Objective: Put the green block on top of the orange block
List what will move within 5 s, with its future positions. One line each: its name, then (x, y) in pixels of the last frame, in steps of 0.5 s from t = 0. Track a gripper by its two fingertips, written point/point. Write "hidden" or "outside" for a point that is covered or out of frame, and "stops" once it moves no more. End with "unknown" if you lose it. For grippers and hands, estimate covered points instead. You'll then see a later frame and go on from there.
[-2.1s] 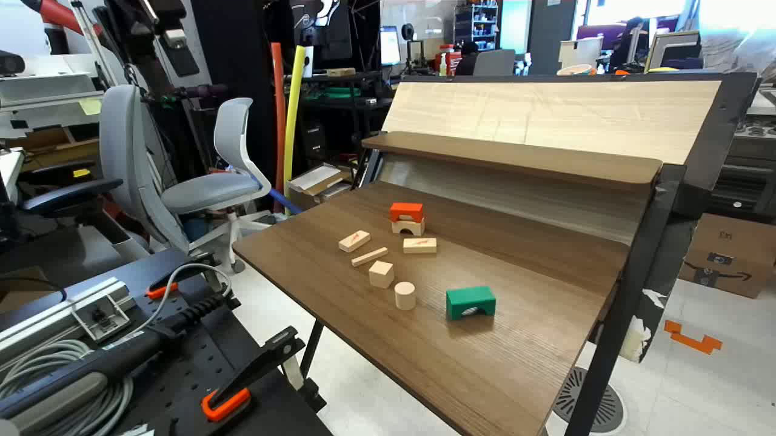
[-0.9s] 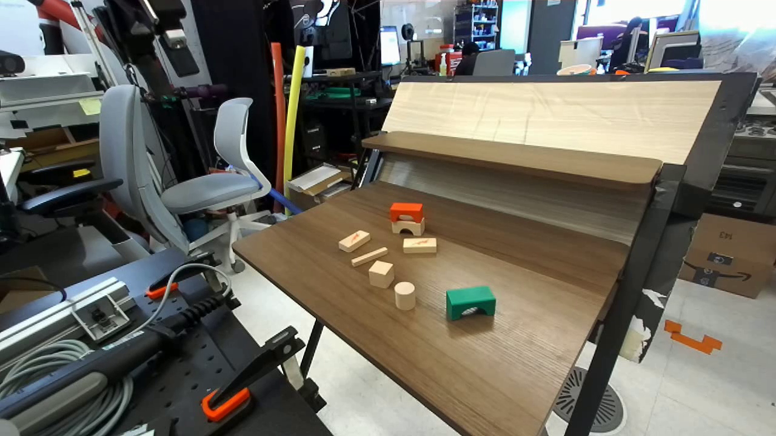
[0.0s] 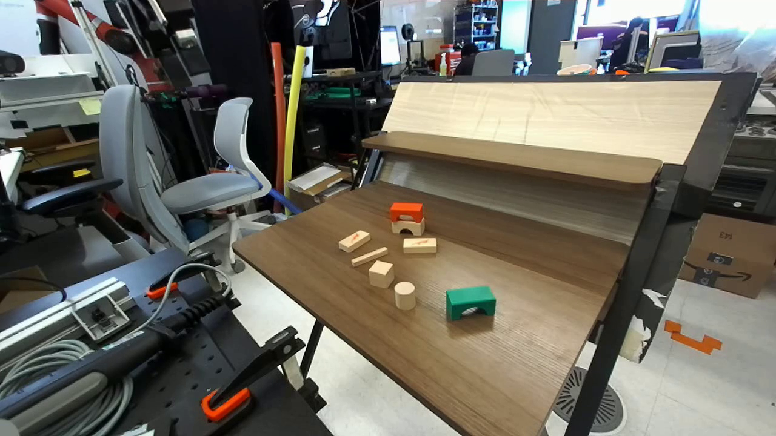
gripper: (201, 70)/(184, 84) (295, 81)/(283, 82) (381, 140)/(370, 135) (410, 154)/(398, 147) (404, 175)/(396, 165) (435, 227)/(429, 209) (455, 275)/(448, 252) (462, 293)/(449, 269) (462, 293)/(449, 270) (450, 296)/(443, 270) (470, 309)/(462, 280)

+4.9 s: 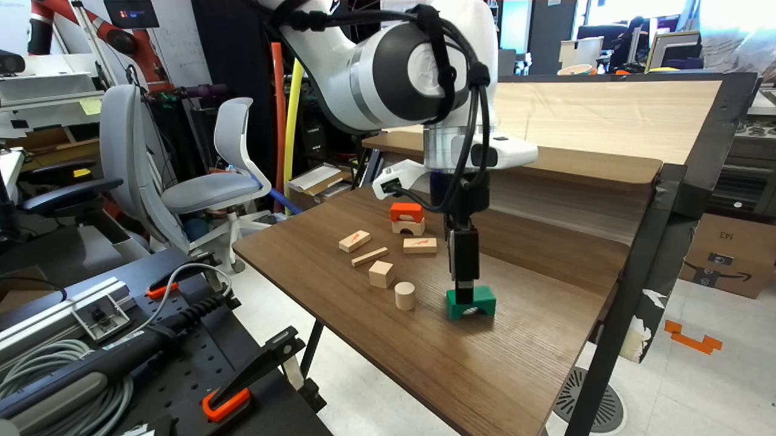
green arch block: (470, 303) (468, 296) (458, 292) (440, 269) (423, 226) (415, 199) (411, 190) (408, 186) (405, 194) stops
gripper: (463, 302)/(456, 274) (484, 314)/(477, 291) (483, 311)/(480, 299) (461, 292)/(463, 283) (441, 245)/(447, 238) (430, 214)/(437, 206) (426, 203)/(432, 195) (422, 201)/(429, 194) (418, 211)/(425, 204) stops

